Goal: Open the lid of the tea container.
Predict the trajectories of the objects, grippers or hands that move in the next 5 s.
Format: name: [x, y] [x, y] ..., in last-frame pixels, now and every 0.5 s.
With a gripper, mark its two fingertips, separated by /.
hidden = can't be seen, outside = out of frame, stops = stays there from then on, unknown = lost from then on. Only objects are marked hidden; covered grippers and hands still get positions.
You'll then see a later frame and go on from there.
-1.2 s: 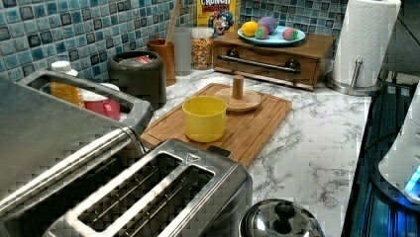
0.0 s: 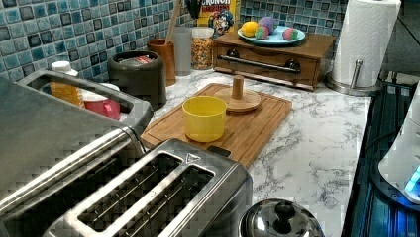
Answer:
round wooden lid with peg handle: [238, 98] [238, 98] [238, 98] [238, 98] [238, 98] [238, 98] [238, 98] [238, 98] [237, 98] [234, 96] [223, 87]
black robot gripper: [196, 18]/[199, 9] [214, 40]/[231, 33] [221, 56]/[252, 50] [218, 66]/[250, 60] [220, 70]/[252, 65] [221, 79]/[252, 75] [222, 93]/[252, 88] [224, 99]/[252, 95] [227, 99]/[249, 96] [228, 96]/[240, 94] [219, 87]/[230, 85]

